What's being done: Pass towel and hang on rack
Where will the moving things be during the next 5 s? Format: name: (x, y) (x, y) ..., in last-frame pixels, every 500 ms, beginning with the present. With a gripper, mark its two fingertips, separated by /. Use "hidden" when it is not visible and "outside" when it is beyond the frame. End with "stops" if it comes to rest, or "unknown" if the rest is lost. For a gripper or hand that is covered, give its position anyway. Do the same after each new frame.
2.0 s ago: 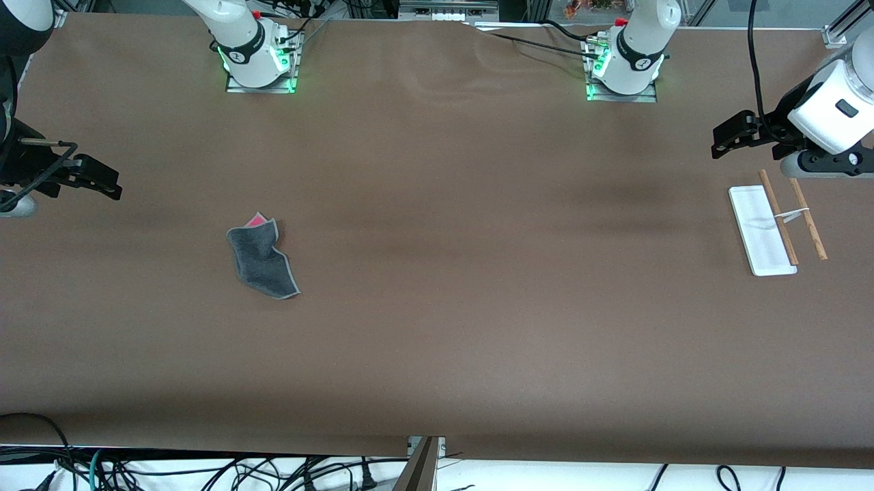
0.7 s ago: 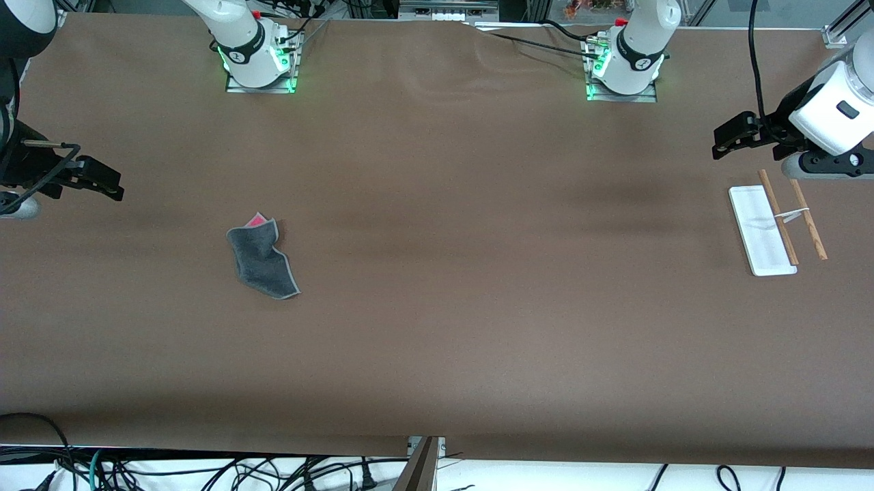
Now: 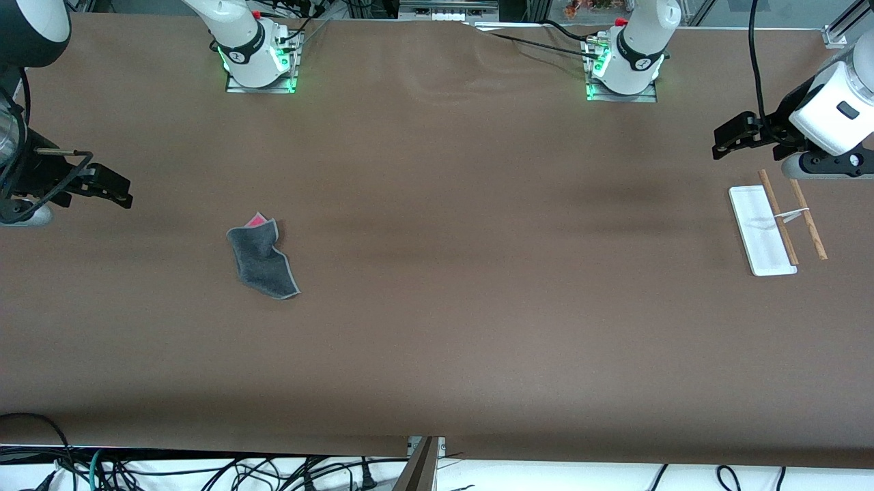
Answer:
grey and pink towel: (262, 258) (262, 258) (262, 258) (262, 258) (262, 258) (262, 258) (262, 258) (262, 258) (265, 263) (272, 303) (334, 273)
robot's right gripper: (71, 202)/(127, 203) (71, 203)/(127, 204) (95, 217)/(148, 217) (185, 284)/(230, 279) (248, 306)/(288, 298) (271, 296)/(307, 285) (266, 296)/(301, 285) (275, 292)/(287, 288) (279, 295)/(280, 294) (239, 284)/(239, 283) (299, 244)/(300, 244)

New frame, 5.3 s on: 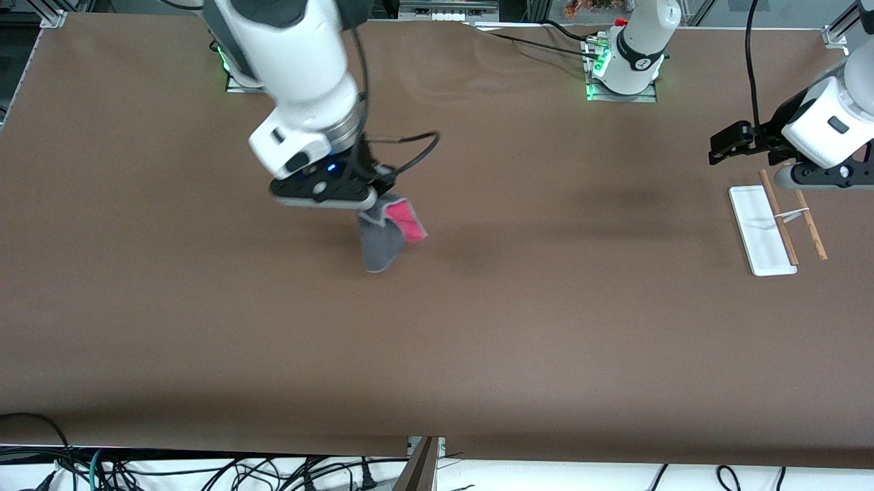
grey and pink towel: (389, 233) (449, 201) (464, 201) (479, 201) (481, 200) (479, 199) (483, 199) (515, 210) (547, 222) (600, 225) (677, 218)
robot's left gripper: (713, 158)/(767, 158) (669, 181)/(716, 185) (595, 167)/(629, 181) (559, 161)/(579, 192) (521, 182)/(537, 218) (485, 175)/(503, 213) (488, 192)/(493, 202) (500, 203)/(500, 204) (529, 208)/(530, 209) (627, 207)/(628, 208) (740, 204)/(741, 205)
robot's right gripper: (363, 207)/(364, 207) (449, 176)/(450, 176) (479, 176)/(480, 176) (482, 174)/(483, 174) (485, 172)/(486, 172) (485, 172)/(486, 172) (485, 172)/(486, 172) (485, 172)/(486, 172) (462, 175)/(499, 174) (380, 213)/(432, 209) (245, 264)/(299, 257)

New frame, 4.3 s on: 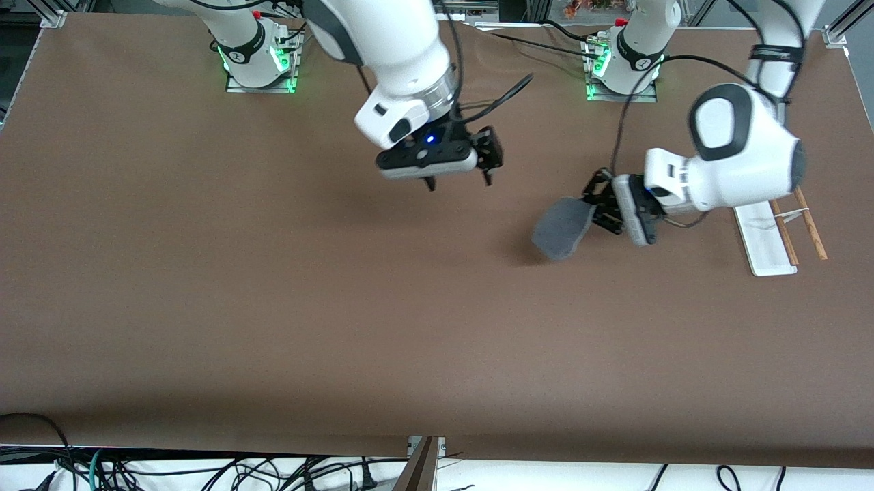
grey and pink towel: (564, 228) (641, 221) (718, 214) (795, 208) (800, 201) (801, 197) (799, 199) stops
robot's left gripper: (569, 208)/(570, 209) (694, 200)/(695, 201) (772, 205)/(772, 206) (809, 189)/(809, 190) (820, 183)/(820, 184) (826, 187)/(826, 188) (820, 197)/(820, 198) (815, 196)/(816, 199) (821, 183)/(829, 211) outside outside
robot's right gripper: (436, 187)/(488, 182) (307, 245)/(360, 240) (173, 271)/(229, 261) (85, 249)/(145, 240) (32, 204)/(92, 201) (40, 186)/(100, 182) (46, 191)/(106, 187) stops

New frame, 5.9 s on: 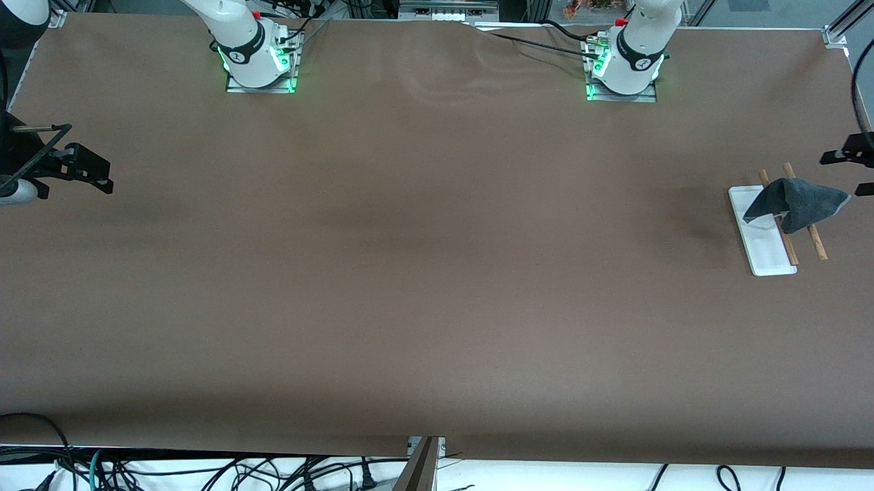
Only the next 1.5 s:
robot's left gripper: (825, 160)/(857, 188) (765, 152)/(811, 167) (722, 156)/(772, 157) (730, 170)/(780, 169)

